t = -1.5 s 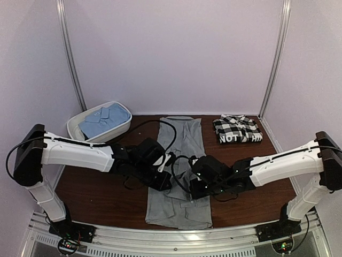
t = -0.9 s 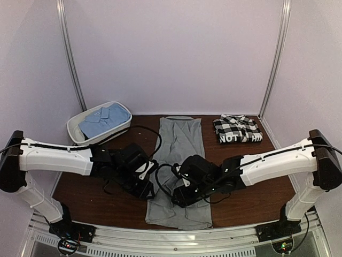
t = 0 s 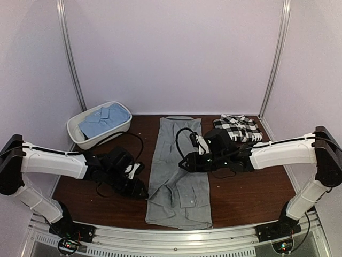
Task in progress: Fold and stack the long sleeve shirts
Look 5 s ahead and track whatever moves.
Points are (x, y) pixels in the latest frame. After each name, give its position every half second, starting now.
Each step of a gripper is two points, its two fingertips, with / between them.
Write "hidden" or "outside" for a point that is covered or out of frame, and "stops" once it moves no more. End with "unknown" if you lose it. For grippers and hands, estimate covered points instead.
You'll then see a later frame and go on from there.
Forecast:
robot's left gripper: (139, 195)/(148, 196) (144, 198)/(151, 197) (148, 198)/(149, 198) (146, 196)/(149, 196) (144, 199)/(151, 199) (152, 194)/(154, 194) (159, 174)/(159, 174) (167, 165)/(167, 165) (176, 148)/(176, 148) (181, 124)/(181, 124) (174, 129)/(174, 129)
robot's right gripper: (179, 166)/(185, 166) (168, 163)/(174, 163) (169, 167)/(175, 166) (171, 169)/(177, 168) (175, 175)/(181, 175) (175, 175)/(180, 174) (181, 156)/(191, 156) (187, 163)/(199, 166) (189, 172)/(194, 173) (178, 167)/(183, 171) (193, 148)/(193, 156)

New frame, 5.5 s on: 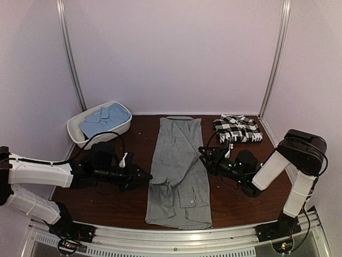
robot's left gripper: (149, 181)/(152, 176) (131, 197)/(139, 194) (161, 193)/(173, 195) (169, 195)/(170, 195) (174, 185)/(175, 185) (166, 197)/(176, 201) (169, 197)/(169, 198) (173, 195)/(179, 197) (158, 175)/(166, 176) (160, 158)/(167, 157) (168, 140)/(176, 140)
robot's right gripper: (199, 148)/(200, 157) (182, 170)/(189, 172) (196, 164)/(204, 166) (202, 162)/(210, 164) (203, 163)/(211, 164) (203, 163)/(211, 165) (204, 163)/(212, 164) (204, 164)/(213, 165) (200, 162)/(208, 163) (187, 160)/(191, 161) (189, 162)/(194, 163)

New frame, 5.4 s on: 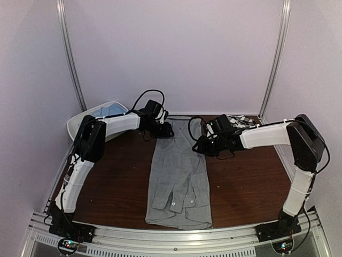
robot's left gripper: (167, 136)/(174, 136) (173, 138)/(176, 138) (174, 136)/(174, 136) (172, 133)/(172, 133) (170, 129)/(170, 129) (166, 130)/(171, 129) (165, 135)/(169, 134) (161, 142)/(164, 141) (158, 148)/(162, 147) (153, 152)/(156, 151) (151, 157)/(154, 156)
robot's right gripper: (193, 149)/(199, 151) (195, 147)/(201, 149) (196, 148)/(202, 150) (197, 150)/(202, 152) (197, 150)/(203, 152) (194, 145)/(200, 147) (179, 137)/(183, 138) (187, 146)/(191, 148) (179, 131)/(183, 133) (171, 133)/(174, 134) (175, 128)/(179, 131)

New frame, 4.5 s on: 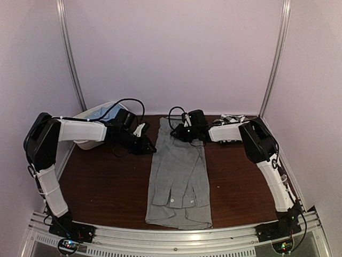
grey long sleeve shirt: (180, 176) (180, 174) (180, 174) (180, 174) (180, 174) (180, 174) (180, 174) (180, 174) (179, 174) (179, 172) (180, 155)
robot's left gripper: (152, 152)/(156, 151) (151, 157)/(154, 157) (147, 164)/(150, 163) (142, 175)/(146, 174) (143, 190)/(149, 188) (142, 198)/(150, 197) (145, 199)/(152, 198) (152, 199)/(155, 198) (153, 200)/(153, 200) (154, 195)/(154, 195) (155, 170)/(156, 170)
robot's right gripper: (172, 133)/(175, 135) (175, 128)/(179, 131) (176, 121)/(184, 126) (193, 139)/(203, 144) (205, 176)/(213, 179) (206, 198)/(213, 200) (205, 199)/(212, 203) (204, 200)/(208, 202) (206, 203)/(206, 203) (202, 192)/(202, 192) (201, 166)/(201, 166)

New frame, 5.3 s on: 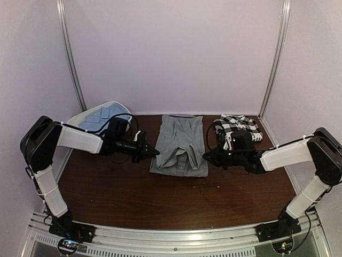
robot's left gripper: (158, 154)/(158, 154) (158, 156)/(160, 152) (150, 148)/(157, 139) (158, 144)/(164, 141) (162, 150)/(166, 148) (156, 148)/(160, 146) (146, 149)/(151, 147) (143, 165)/(149, 163) (144, 166)/(150, 165) (143, 170)/(150, 169) (145, 170)/(148, 170)
robot's right gripper: (203, 156)/(203, 156) (202, 154)/(204, 157) (202, 142)/(210, 149) (194, 143)/(201, 146) (175, 148)/(181, 149) (173, 156)/(180, 156) (179, 147)/(186, 147) (191, 150)/(197, 151) (190, 150)/(197, 150) (194, 171)/(199, 171) (196, 174)/(203, 173)

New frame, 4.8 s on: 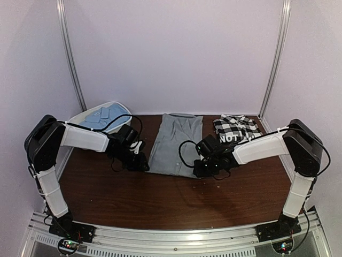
grey long sleeve shirt: (178, 147) (179, 148) (173, 155) (167, 160) (167, 160) (167, 164) (169, 160) (172, 155) (168, 150) (161, 148) (161, 148)
robot's left gripper: (143, 170)/(149, 169) (148, 173)/(150, 173) (143, 185)/(143, 185) (138, 192)/(138, 192) (138, 192)/(138, 192) (137, 195)/(137, 195) (134, 188)/(134, 188) (144, 138)/(144, 138) (144, 137)/(144, 137) (130, 139)/(135, 136) (127, 127)/(137, 125)
robot's right gripper: (194, 173)/(199, 173) (198, 173)/(207, 173) (206, 181)/(213, 181) (198, 190)/(204, 189) (192, 192)/(198, 192) (196, 193)/(196, 193) (201, 185)/(201, 185) (196, 130)/(196, 131) (194, 133)/(195, 133) (187, 131)/(193, 133) (173, 140)/(180, 140)

